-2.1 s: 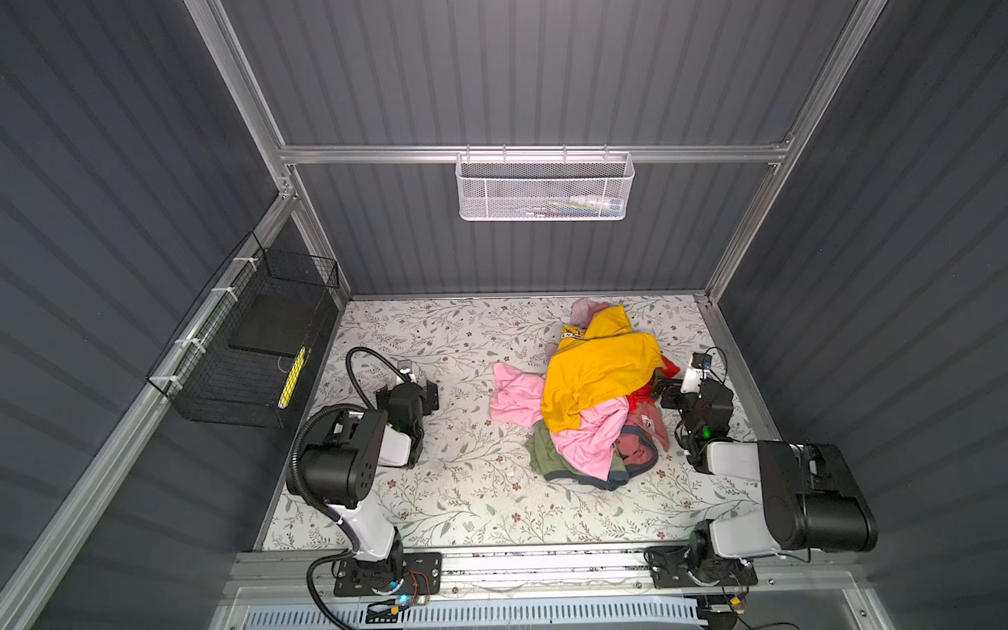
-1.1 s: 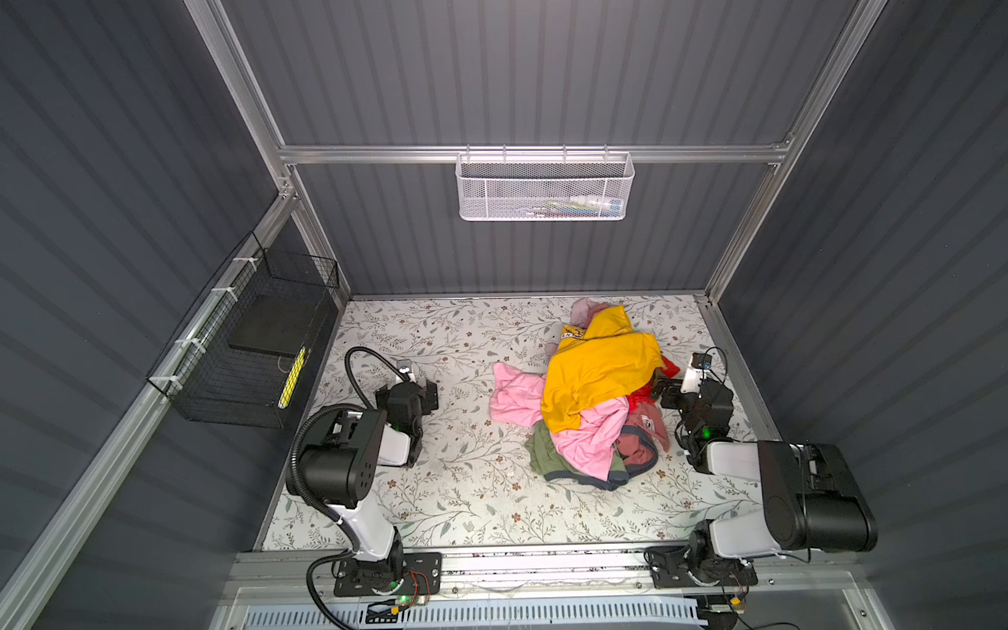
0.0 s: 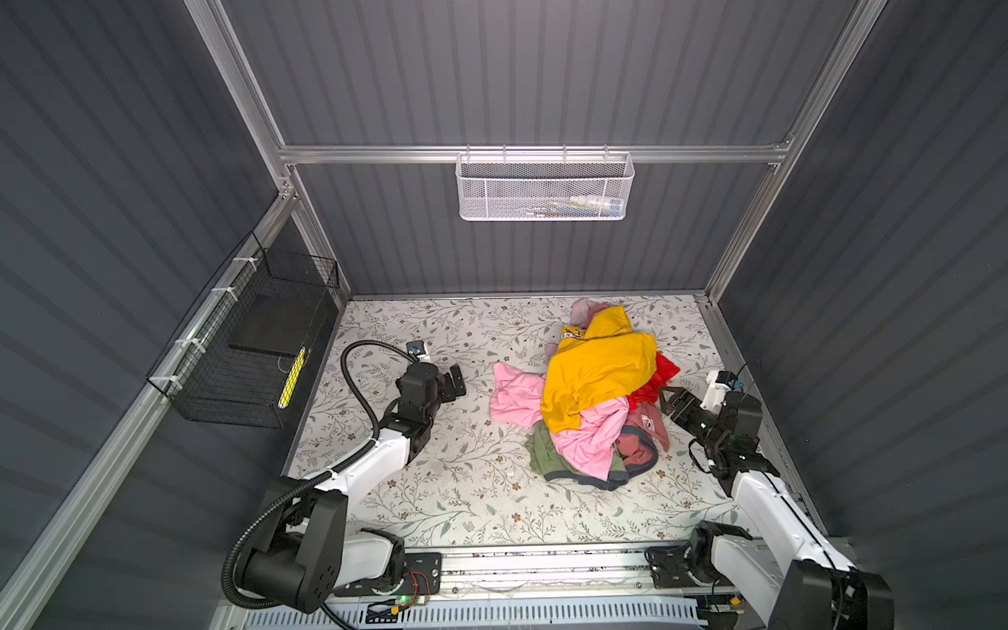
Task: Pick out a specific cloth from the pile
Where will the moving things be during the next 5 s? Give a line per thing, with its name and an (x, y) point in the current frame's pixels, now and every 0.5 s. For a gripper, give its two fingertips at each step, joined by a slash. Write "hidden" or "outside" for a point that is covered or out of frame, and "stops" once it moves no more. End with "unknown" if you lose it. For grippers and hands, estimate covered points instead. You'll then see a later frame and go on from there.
dusty red shirt with grey trim: (636, 435) (636, 435) (636, 435) (636, 434) (638, 428) (644, 419) (652, 412) (652, 401) (647, 387) (646, 373) (650, 362)
yellow cloth: (597, 367) (597, 367) (597, 367) (597, 367) (596, 366) (594, 363) (594, 362) (591, 362) (587, 360) (583, 356) (580, 354)
bright red cloth: (650, 381) (650, 381) (650, 381) (650, 381) (650, 380) (650, 377) (650, 377) (644, 377) (632, 376) (622, 375) (616, 373)
robot's left gripper: (418, 374)/(455, 366) (419, 395)/(456, 385) (422, 397)/(458, 388) (422, 398)/(458, 388) (422, 398)/(458, 389) (424, 400)/(460, 390) (429, 401)/(465, 393) (434, 402)/(471, 394) (440, 400)/(476, 394) (458, 401)/(495, 399) (470, 401)/(506, 401)
robot's right gripper: (659, 388)/(679, 402) (643, 409)/(657, 422) (630, 434)/(649, 445) (629, 434)/(642, 441) (639, 419)/(641, 421) (653, 405)/(655, 406) (663, 393)/(666, 395) (663, 387)/(666, 388) (654, 369)/(657, 369) (651, 351)/(654, 351) (659, 336)/(663, 336)

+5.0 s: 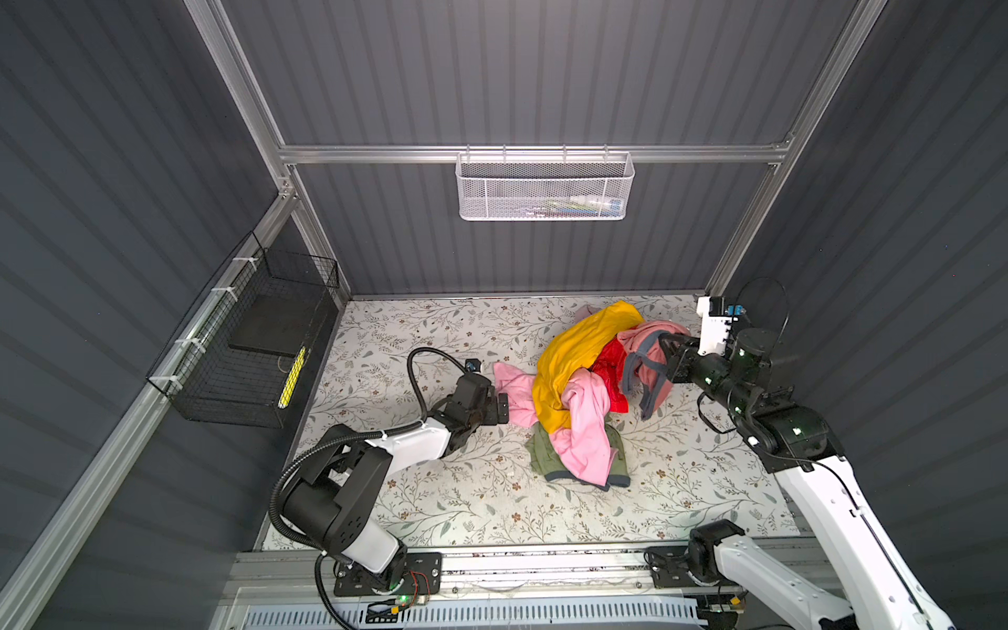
dusty red shirt with grey trim: (650, 362) (655, 358) (658, 343) (658, 326) (657, 318) (607, 358) (589, 373) (584, 377) (588, 377) (597, 380) (605, 382)
yellow cloth: (580, 354) (579, 355) (578, 358) (578, 364) (586, 372) (590, 379) stops
bright red cloth: (616, 373) (616, 374) (617, 375) (627, 386) (644, 405) (648, 413) stops
robot's left gripper: (470, 401)/(506, 401) (484, 399)/(520, 401) (502, 399)/(537, 404) (506, 398)/(541, 403) (511, 398)/(546, 404) (502, 387)/(538, 392) (482, 380)/(521, 387) (507, 375)/(543, 392) (539, 368)/(569, 393) (566, 374)/(595, 402) (576, 373)/(588, 382)
robot's right gripper: (659, 336)/(663, 336) (669, 330)/(673, 330) (672, 315)/(675, 316) (679, 291)/(683, 291) (687, 266)/(690, 266) (605, 328)/(607, 328) (600, 379)/(602, 379) (592, 398)/(604, 397) (598, 395)/(631, 394) (624, 392)/(663, 395) (641, 395)/(680, 401)

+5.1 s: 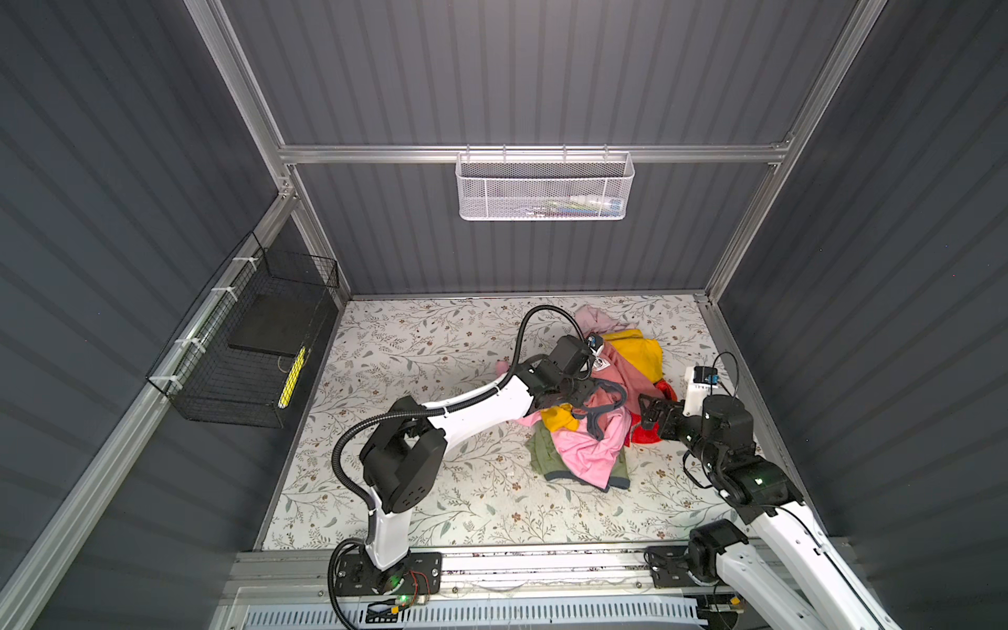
dusty red shirt with grey trim: (606, 383) (596, 366) (578, 345) (508, 335) (425, 343) (426, 367) (439, 345) (437, 337) (422, 369) (424, 376) (424, 377)
robot's left gripper: (578, 375)/(584, 379) (571, 352)/(575, 354) (543, 322)/(548, 324) (481, 303)/(486, 304) (419, 318)/(424, 318) (406, 343)/(410, 343) (436, 317)/(440, 317) (406, 324)/(410, 323) (409, 371)/(415, 369) (401, 390)/(435, 380) (391, 371)/(430, 365)
robot's right gripper: (640, 396)/(680, 402) (631, 401)/(668, 407) (626, 401)/(660, 406) stops

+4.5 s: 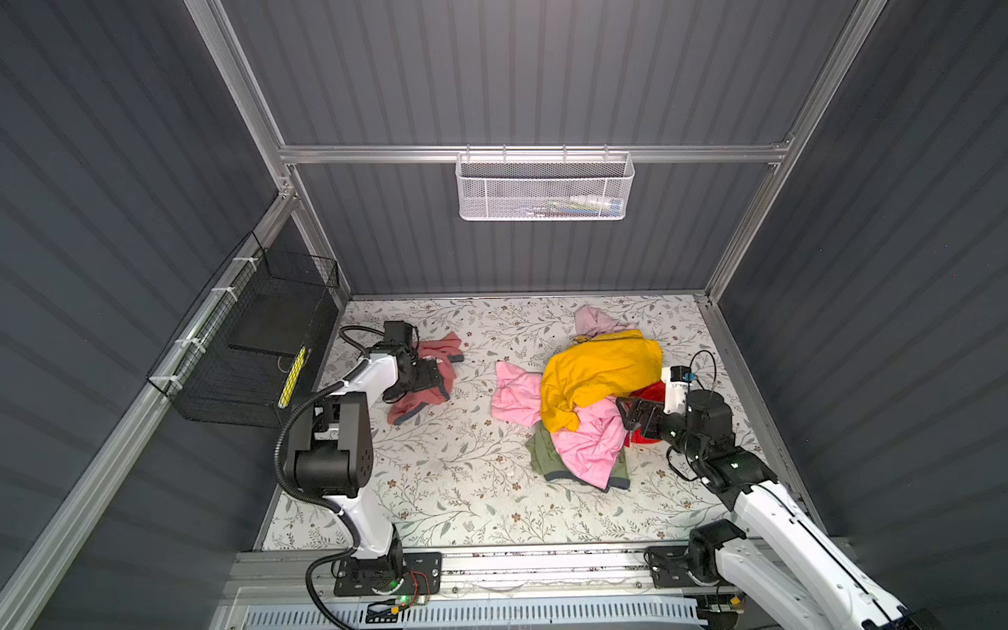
dusty red shirt with grey trim: (424, 376) (424, 377) (424, 377) (426, 369) (428, 356) (428, 356) (428, 358) (428, 356) stops
robot's left gripper: (401, 390)/(435, 380) (391, 371)/(430, 365) (412, 381)/(437, 378) (417, 371)/(440, 369) (415, 356)/(442, 360) (412, 352)/(443, 360) (406, 352)/(441, 357) (401, 347)/(438, 349) (401, 366)/(439, 360) (393, 373)/(433, 366) (384, 379)/(425, 370)
robot's right gripper: (617, 400)/(650, 405) (619, 402)/(652, 406) (621, 400)/(656, 402) (613, 401)/(645, 399) (614, 401)/(646, 398) (615, 403)/(649, 400) (620, 402)/(655, 398) (623, 398)/(660, 390) (632, 387)/(672, 378) (644, 384)/(684, 379) (652, 388)/(694, 387)

